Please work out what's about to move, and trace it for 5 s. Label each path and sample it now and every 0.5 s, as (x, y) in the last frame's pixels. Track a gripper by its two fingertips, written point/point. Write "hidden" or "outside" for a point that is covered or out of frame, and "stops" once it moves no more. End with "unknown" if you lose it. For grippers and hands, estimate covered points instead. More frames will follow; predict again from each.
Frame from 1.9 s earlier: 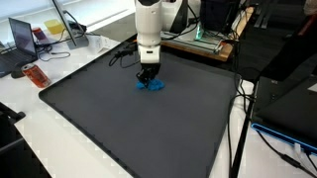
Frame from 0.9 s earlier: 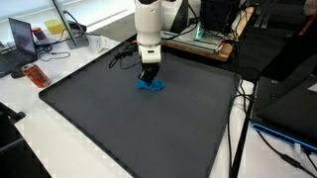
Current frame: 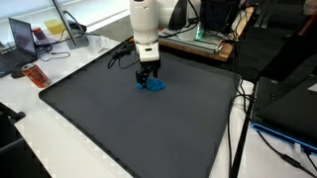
gripper: (145, 87)/(155, 78) (143, 83)/(154, 72) (139, 77)/(152, 68) (136, 74)/(151, 65) (135, 70)/(153, 63) (145, 67)/(165, 62) (153, 63)/(172, 62) (151, 61)/(170, 63) (150, 64)/(170, 66) (153, 65)/(172, 69) (151, 63)/(168, 70)

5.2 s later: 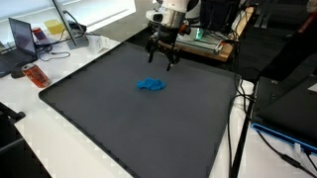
gripper: (151, 63)/(168, 71) (156, 63)/(172, 72) (157, 65)/(172, 75) (156, 67)/(170, 79) (154, 68)/(169, 79) (150, 70)/(165, 79) (151, 72)/(167, 80) (147, 72)/(165, 79) (142, 72)/(161, 77) (141, 75)/(160, 79) (140, 79)/(160, 81)

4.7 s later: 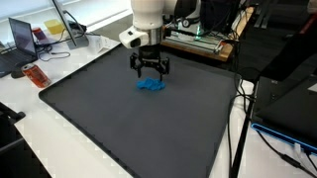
gripper: (140, 77)/(160, 80) (140, 80)/(160, 82) (140, 82)/(160, 83) (140, 85)/(160, 83) (141, 87)/(160, 85) (141, 90)/(160, 87) (144, 91)/(163, 89) (147, 92)/(166, 90) (149, 88)/(169, 89) (151, 87)/(170, 88) (155, 89)/(174, 90)

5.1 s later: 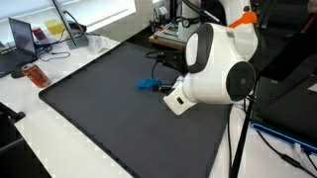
gripper: (156, 89)/(174, 90) (156, 88)/(174, 90) (159, 84)/(176, 85) (163, 86)/(179, 89) (159, 83)/(175, 86) (161, 74)/(175, 77) (162, 75)/(176, 77) (161, 71)/(174, 75) (162, 65)/(176, 69) (161, 60)/(176, 65) (160, 58)/(176, 64)

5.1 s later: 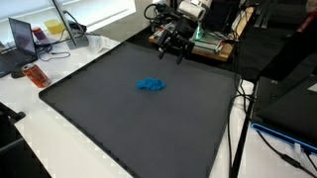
gripper: (161, 59)/(177, 64) (165, 64)/(180, 65) (167, 78)/(180, 75) (165, 84)/(176, 78) (160, 83)/(171, 78) (160, 84)/(171, 79) (156, 84)/(167, 79) (152, 86)/(164, 79) (152, 85)/(162, 76) (155, 85)/(164, 75) (154, 87)/(163, 77)

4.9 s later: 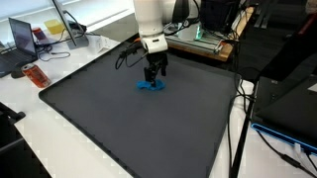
gripper: (154, 87)/(163, 76) (154, 87)/(162, 77) (157, 87)/(160, 82) (158, 84)/(159, 83) (158, 83)/(159, 82) (158, 83)/(159, 82) (155, 84)/(159, 77) (152, 83)/(160, 72) (154, 77)/(166, 66) (153, 67)/(167, 57) (152, 61)/(169, 53)

